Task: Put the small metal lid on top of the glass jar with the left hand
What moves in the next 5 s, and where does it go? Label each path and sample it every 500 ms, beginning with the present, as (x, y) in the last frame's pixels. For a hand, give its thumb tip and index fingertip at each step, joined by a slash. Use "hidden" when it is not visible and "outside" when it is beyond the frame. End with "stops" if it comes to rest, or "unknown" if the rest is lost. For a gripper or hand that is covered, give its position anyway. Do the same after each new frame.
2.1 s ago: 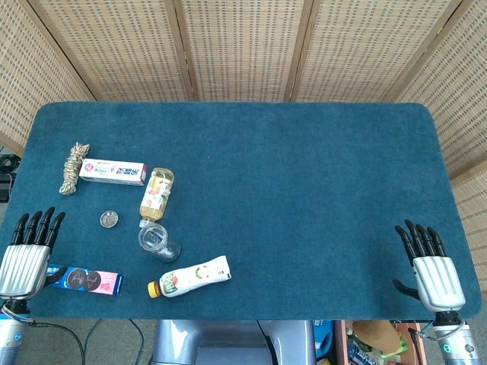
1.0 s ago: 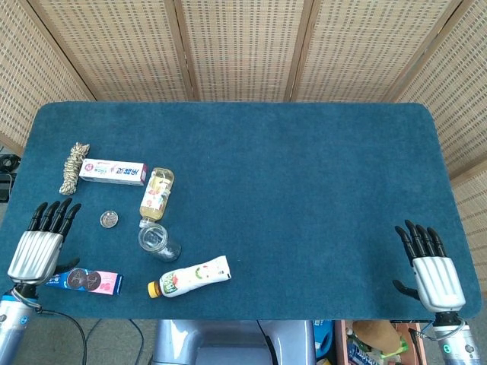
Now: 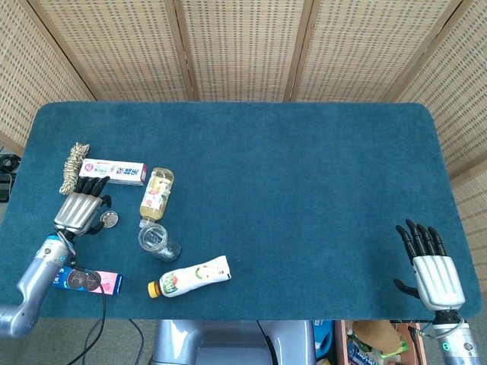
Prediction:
small round metal lid: (109, 219) (109, 219) (109, 219) (109, 219) (109, 219) (109, 219) (109, 219) (109, 219) (109, 214) (111, 207) (120, 203)
left hand: (103, 224)/(109, 205) (98, 223)/(103, 210) (100, 224)/(105, 211) (105, 223)/(110, 212) (107, 223)/(111, 212) (108, 222)/(111, 214) (107, 221)/(109, 215) (106, 220)/(108, 214) (107, 215)/(108, 210) (109, 208)/(110, 202) (117, 203)/(118, 198)

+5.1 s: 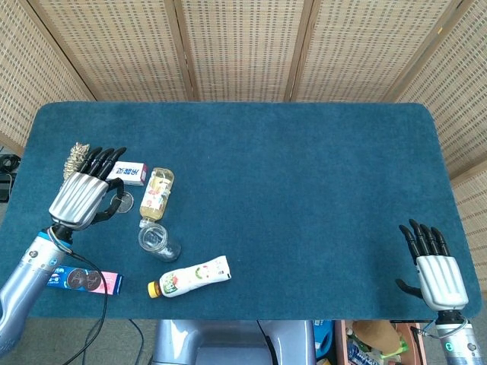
small round metal lid: (122, 202) (144, 216) (154, 227) (152, 231) (152, 233) (152, 234) stops
left hand: (119, 202)/(119, 197) (142, 216)/(144, 211) (152, 227)/(154, 222) (150, 231)/(152, 226) (150, 233)/(152, 228) (151, 234)/(153, 229) (150, 235)/(152, 230) (149, 235)/(151, 230) (147, 234)/(153, 226) (143, 233)/(156, 214) (134, 246)/(151, 216)

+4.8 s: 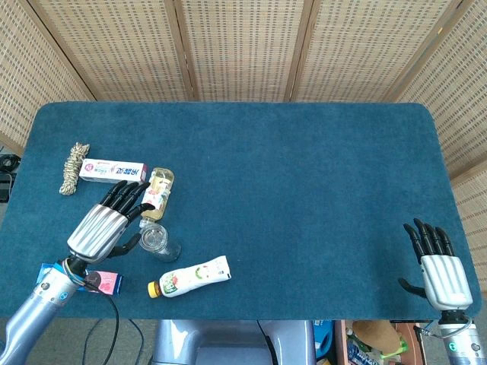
left hand: (139, 235)/(154, 208) (126, 262)/(147, 230) (127, 261)/(147, 235) (130, 259)/(147, 238) (131, 258)/(146, 239) stops

